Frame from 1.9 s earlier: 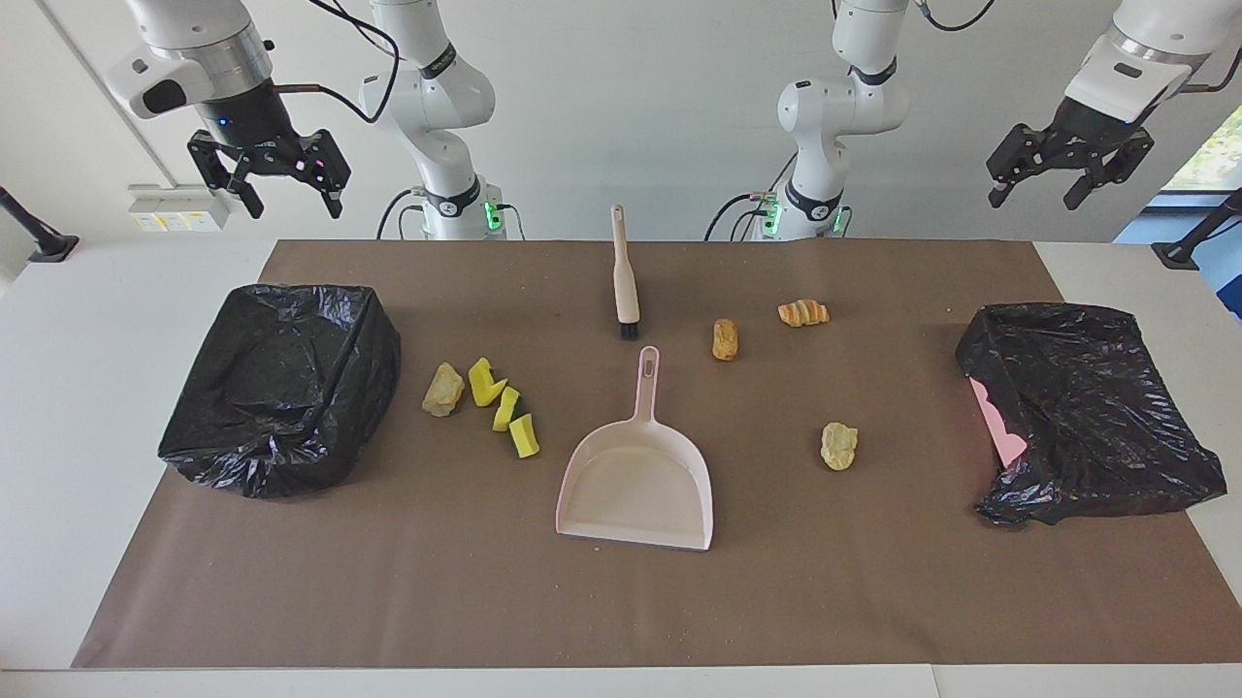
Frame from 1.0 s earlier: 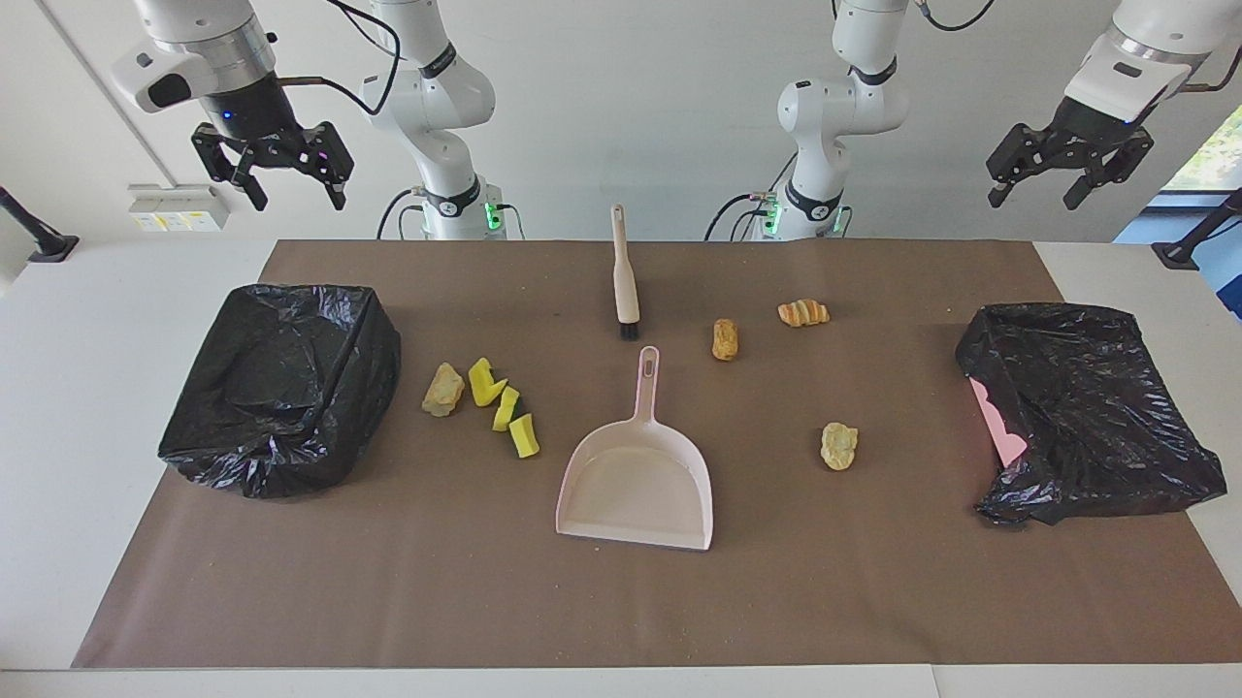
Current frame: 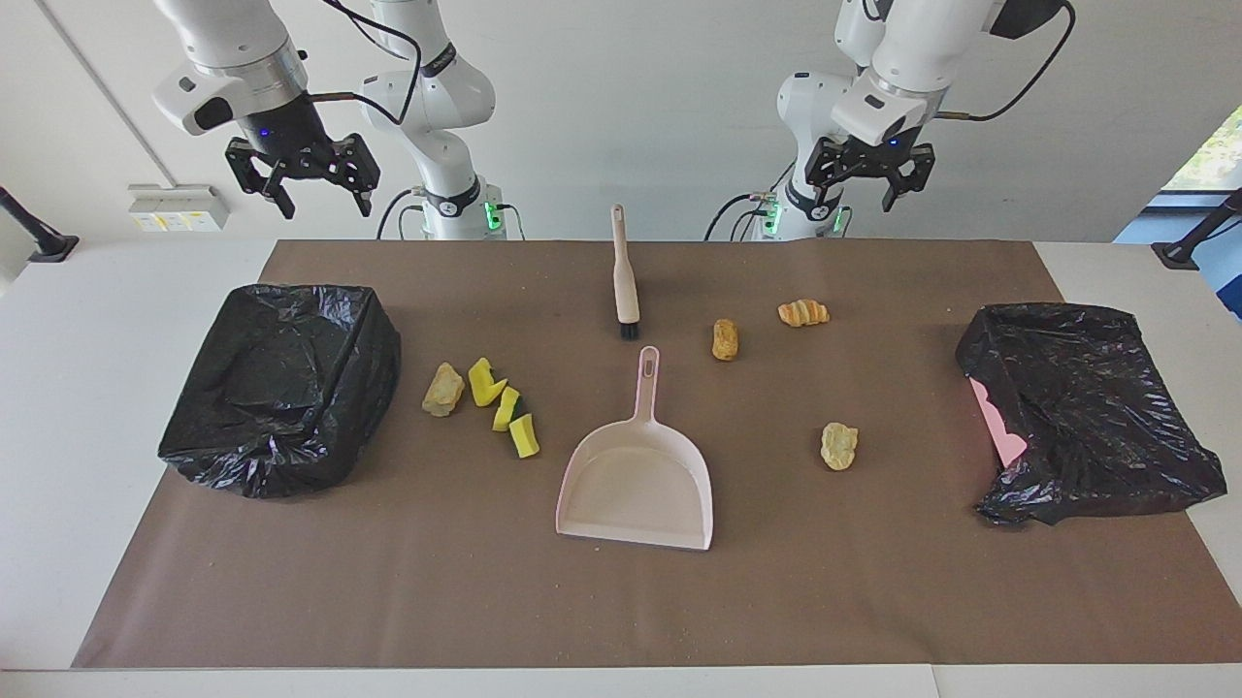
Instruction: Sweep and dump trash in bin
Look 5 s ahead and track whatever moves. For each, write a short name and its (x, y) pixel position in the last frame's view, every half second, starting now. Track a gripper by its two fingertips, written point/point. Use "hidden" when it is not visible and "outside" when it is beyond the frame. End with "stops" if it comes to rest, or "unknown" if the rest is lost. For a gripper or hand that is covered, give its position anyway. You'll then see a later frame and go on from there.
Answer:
beige hand brush: (625, 275) (625, 275) (625, 275) (625, 275) (625, 275) (625, 275) (635, 276) (698, 275) (806, 264) (839, 250) (808, 266)
brown bread roll: (724, 339) (724, 339) (724, 339) (724, 339) (724, 339) (724, 339) (724, 339) (736, 339) (782, 335) stops
robot's left gripper: (824, 203)/(887, 207) (708, 210)/(763, 214) (648, 207)/(698, 213) (608, 227)/(653, 230) (601, 240)/(636, 242) (610, 243)/(634, 243) (620, 241)/(632, 240) (689, 233)/(701, 231) (773, 219)/(785, 213) (792, 217)/(801, 208) (763, 241)/(771, 233)
robot's right gripper: (293, 214)/(364, 212) (297, 216)/(368, 214) (377, 269)/(446, 267) (488, 353)/(549, 356) (532, 381)/(591, 386) (540, 381)/(599, 386) (606, 401)/(662, 404) (620, 402)/(674, 405) (614, 388)/(666, 392) (622, 390)/(659, 392) (633, 391)/(651, 390)

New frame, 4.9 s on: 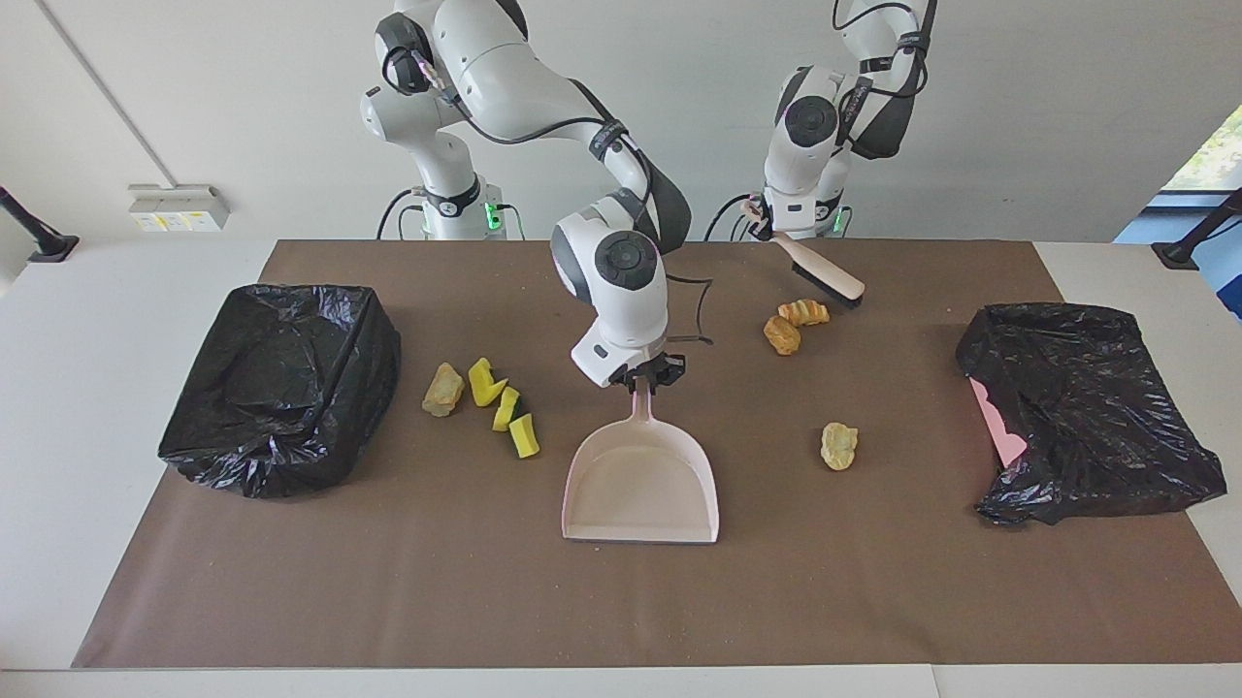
pink dustpan: (640, 469) (652, 441) (619, 384) (621, 360) (643, 365) stops
beige hand brush: (811, 262) (792, 289) (767, 310) (816, 324) (871, 377) (870, 409) (849, 415) (802, 376) (800, 345) (795, 322) (753, 319)
brown bread roll: (782, 335) (780, 337) (755, 364) (751, 368) (751, 368) (751, 368) (751, 368) (740, 361) (737, 359) (737, 359) (725, 363)
striped croissant: (803, 312) (794, 322) (757, 343) (748, 347) (747, 347) (747, 347) (747, 347) (744, 344) (743, 343) (743, 343) (729, 346)
pale bread piece: (838, 446) (838, 446) (838, 446) (838, 446) (838, 446) (835, 445) (818, 433) (771, 395) stops
robot's left gripper: (766, 238)/(774, 229) (747, 268)/(754, 260) (729, 280)/(739, 275) (791, 269)/(804, 267) (862, 319)/(877, 319) (869, 373)/(884, 375) (860, 365)/(875, 369) (813, 324)/(826, 330) (799, 293)/(813, 294) (766, 275)/(778, 271) (720, 280)/(731, 276)
robot's right gripper: (633, 390)/(651, 391) (587, 371)/(604, 361) (535, 346)/(543, 331) (543, 338)/(548, 323) (574, 341)/(579, 327) stops

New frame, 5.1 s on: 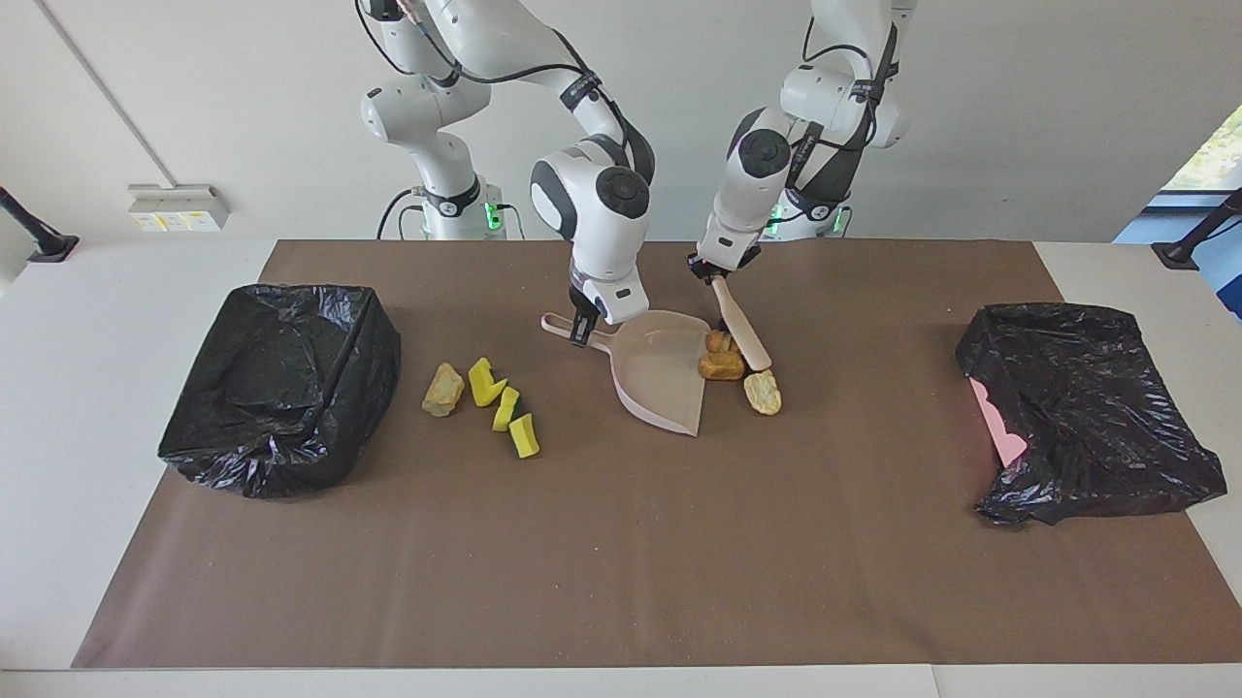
pink dustpan: (650, 366) (650, 366) (650, 366) (650, 366) (650, 366) (649, 366) (626, 362) (554, 342) (394, 323) (244, 303) (212, 306)
beige hand brush: (737, 320) (712, 321) (774, 345) (798, 358) (739, 348) (713, 342) (731, 340) (720, 320) (671, 278) (639, 248) (639, 251)
brown bread roll: (720, 364) (670, 375) (656, 376) (652, 376) (646, 377) (641, 381) (615, 379) (532, 358) (366, 336) (212, 315) (232, 330)
striped croissant: (724, 347) (663, 344) (659, 345) (658, 345) (654, 345) (649, 347) (624, 343) (555, 320) (402, 300) (256, 281) (258, 290)
pale bread piece: (763, 392) (766, 388) (765, 388) (765, 388) (707, 372) (674, 367) (648, 365) (573, 346) (415, 327) (268, 307) (284, 328)
robot's left gripper: (706, 282)/(718, 279) (669, 272)/(681, 272) (730, 290)/(743, 289) (806, 313)/(819, 313) (725, 303)/(738, 304) (689, 292)/(702, 295) (730, 297)/(743, 297) (702, 277)/(715, 275) (643, 234)/(655, 233) (625, 214)/(636, 213) (621, 223)/(637, 222)
robot's right gripper: (579, 344)/(584, 331) (578, 344)/(583, 331) (578, 344)/(583, 331) (578, 344)/(583, 331) (578, 344)/(583, 331) (578, 344)/(583, 331) (561, 342)/(566, 328) (471, 304)/(481, 291) (296, 260)/(312, 247) (135, 246)/(152, 233) (97, 257)/(110, 242)

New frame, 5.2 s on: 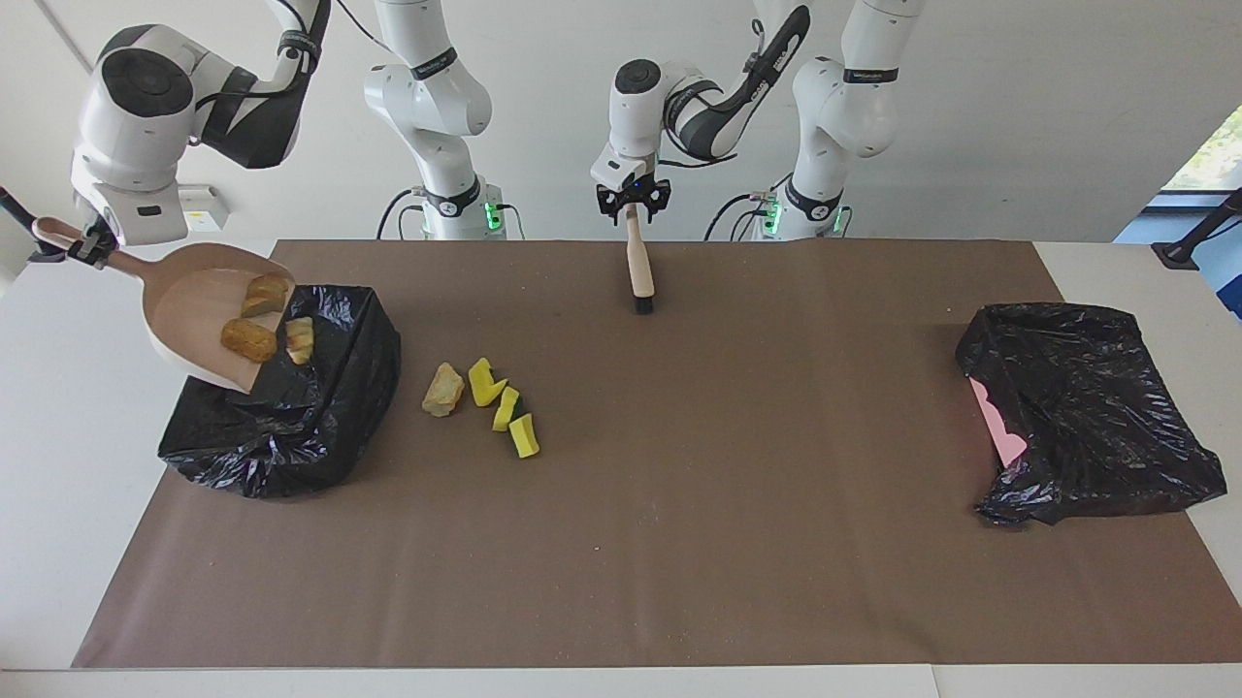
pink dustpan: (204, 308) (189, 294) (173, 274) (230, 296) (391, 347) (548, 403) (640, 447) (669, 463) stops
brown bread roll: (248, 339) (297, 356) (306, 361) stops
striped croissant: (266, 295) (308, 320) (335, 337) stops
pale bread piece: (299, 339) (325, 330) (311, 320) stops
robot's left gripper: (615, 223)/(645, 221) (659, 266)/(708, 264) (795, 284)/(854, 287) (928, 215)/(1000, 220) (984, 235)/(1058, 238) (988, 213)/(1061, 215) (986, 212)/(1059, 215) (986, 212)/(1058, 215) (986, 212)/(1058, 215) (985, 212)/(1057, 215) (966, 230)/(1042, 235)
robot's right gripper: (94, 264)/(106, 248) (85, 268)/(95, 252) (53, 213)/(69, 199) (138, 215)/(161, 207) (335, 261)/(357, 256) (539, 320)/(559, 319) (663, 367)/(681, 368) (663, 383)/(681, 384) (646, 379)/(684, 379) (608, 283)/(664, 279) (605, 199)/(655, 193)

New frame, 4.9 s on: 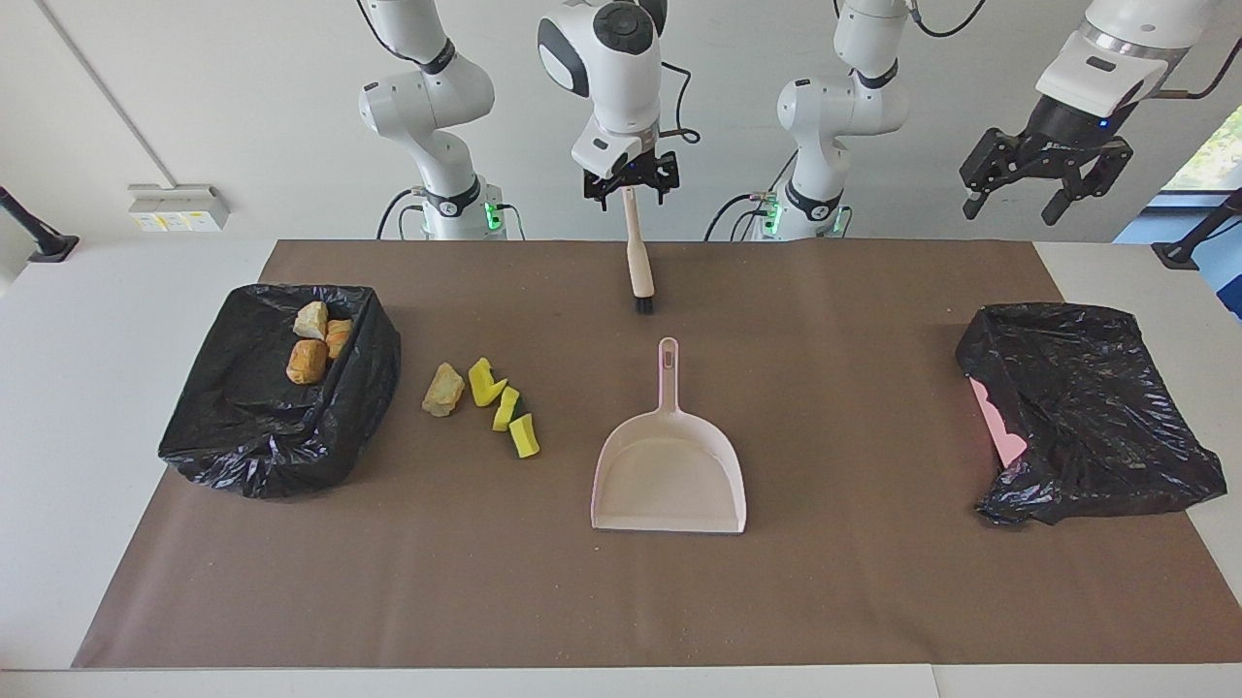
pink dustpan: (668, 459) (668, 459) (668, 459) (668, 459) (668, 459) (673, 463) (679, 455) (685, 436) (684, 418) (671, 397) (660, 384)
beige hand brush: (639, 252) (639, 252) (639, 252) (639, 252) (639, 252) (620, 261) (522, 293) (459, 333) (468, 355) (485, 359) (473, 357)
tan wedge-shaped chunk: (443, 390) (443, 390) (443, 390) (443, 390) (443, 390) (443, 390) (443, 390) (451, 387) (478, 381) (524, 375) (549, 372)
notched yellow sponge piece: (485, 382) (485, 382) (485, 382) (485, 382) (485, 382) (485, 382) (485, 382) (491, 382) (509, 380) (552, 378) (576, 376)
yellow sponge piece: (508, 407) (508, 407) (508, 407) (508, 407) (508, 407) (508, 407) (508, 407) (510, 407) (516, 407) (546, 406) (565, 405)
robot's left gripper: (973, 214)/(1047, 219) (868, 304)/(940, 315) (725, 375)/(786, 386) (652, 392)/(705, 401) (649, 387)/(687, 392) (669, 389)/(687, 391) (697, 372)/(715, 377) (734, 367)/(748, 378) (746, 365)/(755, 378) (739, 361)/(746, 374) (730, 357)/(734, 370)
robot's right gripper: (606, 209)/(657, 203) (607, 212)/(652, 206) (613, 217)/(655, 210) (610, 216)/(650, 211) (625, 217)/(637, 216) (616, 221)/(628, 221) (519, 244)/(532, 244) (413, 292)/(428, 293) (411, 317)/(425, 315) (499, 305)/(512, 302) (422, 303)/(437, 302)

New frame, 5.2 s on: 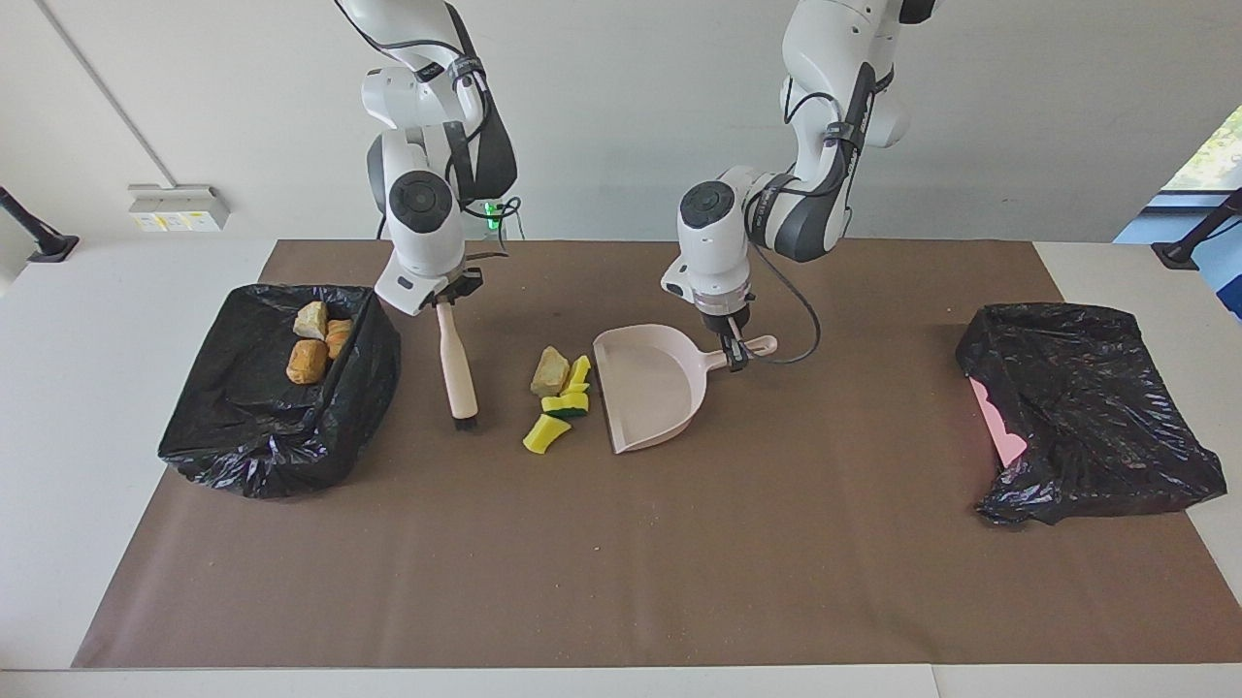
pink dustpan: (658, 382) (662, 382) (665, 376) (664, 376) (664, 376) (664, 378) (685, 383) (799, 375) (935, 362) (1082, 334) (1153, 301)
beige hand brush: (456, 359) (554, 340) (580, 326) (502, 365) (578, 377) (580, 365) (536, 327) (575, 298) (609, 282) (612, 290) (613, 293)
tan wedge-shaped chunk: (549, 372) (580, 359) (643, 357) (642, 357) (642, 355) (642, 355) (664, 360) (773, 351) (902, 338) (1039, 314) (1106, 281)
notched yellow sponge piece: (576, 376) (599, 374) (679, 380) (681, 380) (681, 382) (681, 382) (704, 391) (821, 382) (959, 364) (1105, 330) (1178, 299)
yellow sponge piece: (565, 405) (593, 409) (618, 417) (619, 415) (641, 409) (659, 407) (674, 414) (794, 408) (947, 397) (1119, 369) (1188, 334)
yellow sponge piece: (545, 434) (564, 421) (586, 415) (586, 413) (614, 406) (631, 396) (650, 401) (766, 391) (913, 379) (1078, 353) (1147, 316)
robot's left gripper: (730, 357)/(735, 370) (731, 349)/(737, 361) (732, 340)/(738, 352) (732, 340)/(739, 352) (733, 341)/(739, 353) (733, 343)/(739, 355) (757, 357)/(762, 370) (858, 353)/(865, 367) (1008, 319)/(1023, 333) (1131, 271)/(1153, 279) (1232, 241)/outside
robot's right gripper: (434, 303)/(449, 301) (528, 289)/(541, 285) (565, 269)/(577, 264) (475, 307)/(490, 303) (542, 332)/(555, 326) (560, 311)/(573, 305) (520, 266)/(535, 264) (580, 211)/(594, 211) (600, 237)/(613, 237) (606, 245)/(618, 245) (604, 249)/(616, 248)

